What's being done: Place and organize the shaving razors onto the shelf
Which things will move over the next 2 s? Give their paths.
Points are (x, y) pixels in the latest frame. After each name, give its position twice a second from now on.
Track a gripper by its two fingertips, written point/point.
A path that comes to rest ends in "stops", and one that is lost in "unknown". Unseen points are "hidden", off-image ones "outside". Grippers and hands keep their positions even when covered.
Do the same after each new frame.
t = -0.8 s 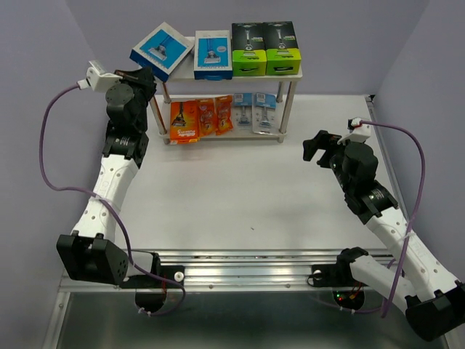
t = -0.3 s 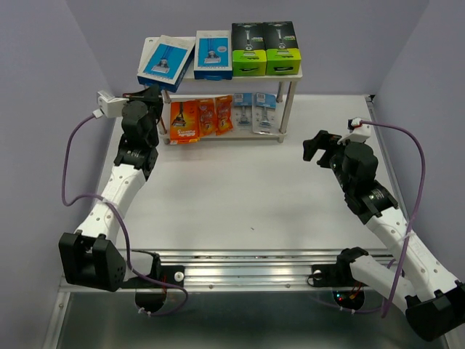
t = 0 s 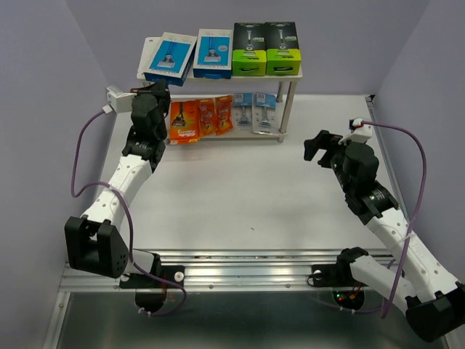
blue razor box: (170, 58) (177, 52) stops
robot's left gripper: (163, 80)/(163, 80) (174, 75)/(174, 74) (181, 75)/(182, 69) (187, 76)/(189, 71) (175, 104)/(184, 85)

